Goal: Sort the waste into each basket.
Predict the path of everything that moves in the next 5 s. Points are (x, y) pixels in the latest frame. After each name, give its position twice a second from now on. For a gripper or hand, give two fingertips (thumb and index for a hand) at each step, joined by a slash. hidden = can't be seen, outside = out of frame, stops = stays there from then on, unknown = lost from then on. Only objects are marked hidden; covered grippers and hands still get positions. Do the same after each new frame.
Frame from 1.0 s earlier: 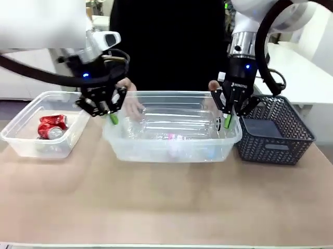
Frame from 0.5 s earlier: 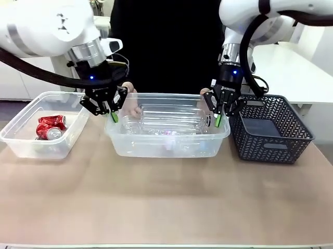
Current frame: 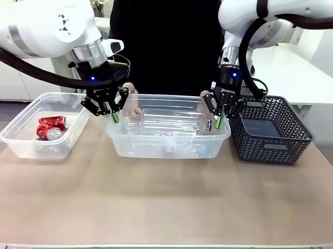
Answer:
clear plastic bin with bottles: (168, 127) (168, 126) (169, 125) (170, 126) (170, 127) (170, 127) (165, 118) (139, 116) (114, 120) (111, 124) (108, 127)
hand on the left: (124, 91)/(142, 113) (124, 91)/(142, 112) (125, 91)/(142, 112) (128, 93)/(147, 113) (130, 96)/(149, 115) (130, 96)/(149, 115) (129, 87)/(130, 104) (126, 85)/(120, 95) (124, 87)/(119, 92) outside outside
hand on the right: (205, 96)/(200, 114) (204, 96)/(200, 113) (203, 95)/(199, 113) (204, 96)/(200, 114) (204, 98)/(201, 115) (208, 102)/(201, 116) (204, 94)/(204, 110) (175, 102)/(176, 117) (157, 114)/(155, 127) (179, 113)/(179, 123) (202, 112)/(203, 119)
robot's left gripper: (118, 122)/(116, 122) (117, 122)/(116, 122) (130, 113)/(107, 118) (125, 104)/(100, 109) (120, 103)/(91, 110) (121, 101)/(91, 108) (110, 95)/(76, 104) (89, 113)/(51, 120) (83, 93)/(50, 111) (16, 38)/(23, 85) (22, 41)/(27, 87)
robot's right gripper: (219, 129)/(218, 129) (219, 129)/(217, 129) (223, 117)/(203, 111) (229, 114)/(209, 106) (236, 115)/(211, 105) (235, 115)/(210, 106) (267, 109)/(241, 93) (300, 125)/(272, 107) (307, 113)/(295, 80) outside outside

